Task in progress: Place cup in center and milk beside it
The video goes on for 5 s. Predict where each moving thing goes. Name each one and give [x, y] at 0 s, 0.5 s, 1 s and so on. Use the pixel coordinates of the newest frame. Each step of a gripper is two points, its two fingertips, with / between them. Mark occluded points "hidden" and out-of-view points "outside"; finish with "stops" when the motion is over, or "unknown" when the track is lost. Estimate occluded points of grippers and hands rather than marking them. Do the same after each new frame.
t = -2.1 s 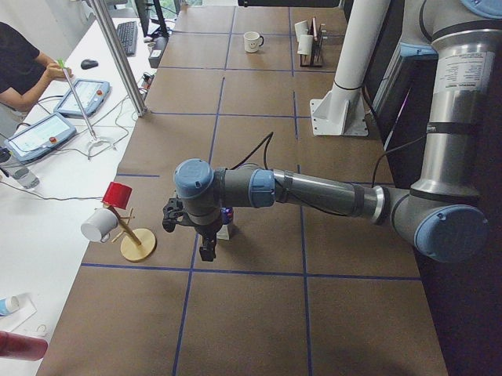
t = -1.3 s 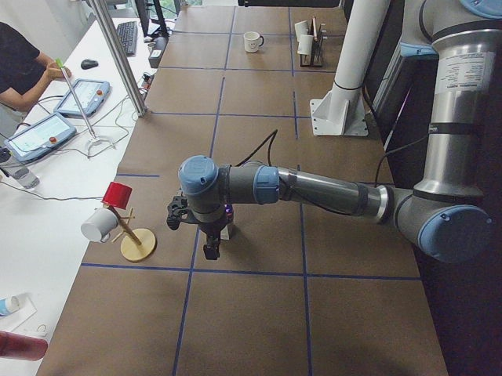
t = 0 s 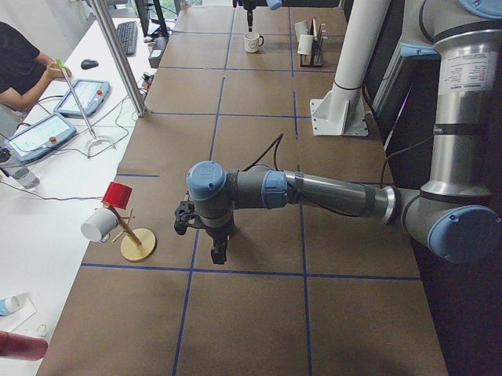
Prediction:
white mug with dark handle: [253, 42] [253, 42] [253, 42] [249, 59] [245, 81] [242, 90] [239, 100] [238, 104] stops
robot's left gripper: [223, 260]/[228, 232] [222, 257]/[227, 229] [222, 256]/[227, 229] [222, 254]/[227, 226] [221, 253]/[227, 225] [221, 251]/[227, 224] [222, 242]/[227, 215] [211, 225]/[217, 199] [206, 209]/[211, 186] [208, 215]/[214, 194] [212, 220]/[218, 200]
robot's right gripper: [251, 34]/[250, 28] [252, 39]/[252, 33] [253, 40]/[252, 38] [248, 45]/[248, 45] [246, 79]/[246, 78] [241, 95]/[242, 94] [239, 97]/[241, 95] [233, 75]/[238, 69] [237, 65]/[239, 59] stops

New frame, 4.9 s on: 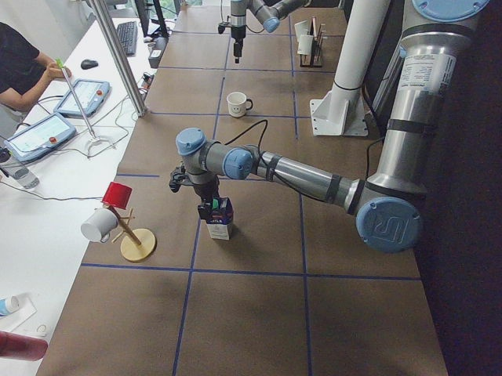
blue and white milk carton: [220, 219] [225, 181] [231, 143] [236, 118] [242, 108] stops
robot's left gripper: [211, 219]/[217, 199] [215, 202]/[218, 191] [224, 137]/[225, 129] [236, 103]/[236, 96] [241, 98]/[241, 93] [240, 101]/[240, 93] [235, 94]/[235, 80] [221, 116]/[226, 100] [200, 186]/[213, 167] [197, 259]/[211, 232] [205, 263]/[212, 234]
robot's right gripper: [237, 64]/[240, 59] [238, 66]/[241, 60] [235, 62]/[238, 56] [234, 52]/[237, 46] [235, 53]/[237, 47] [235, 53]/[237, 47] [235, 51]/[237, 45] [235, 31]/[236, 27] [239, 8]/[238, 3] outside [244, 3]/outside

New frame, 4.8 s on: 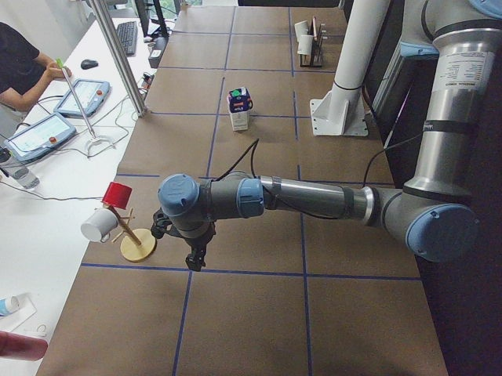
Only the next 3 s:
robot's left gripper: [203, 264]/[212, 236] [214, 268]/[221, 239] [224, 274]/[232, 245] [225, 271]/[232, 242] [225, 273]/[231, 244] [220, 268]/[228, 240] [219, 267]/[227, 239]

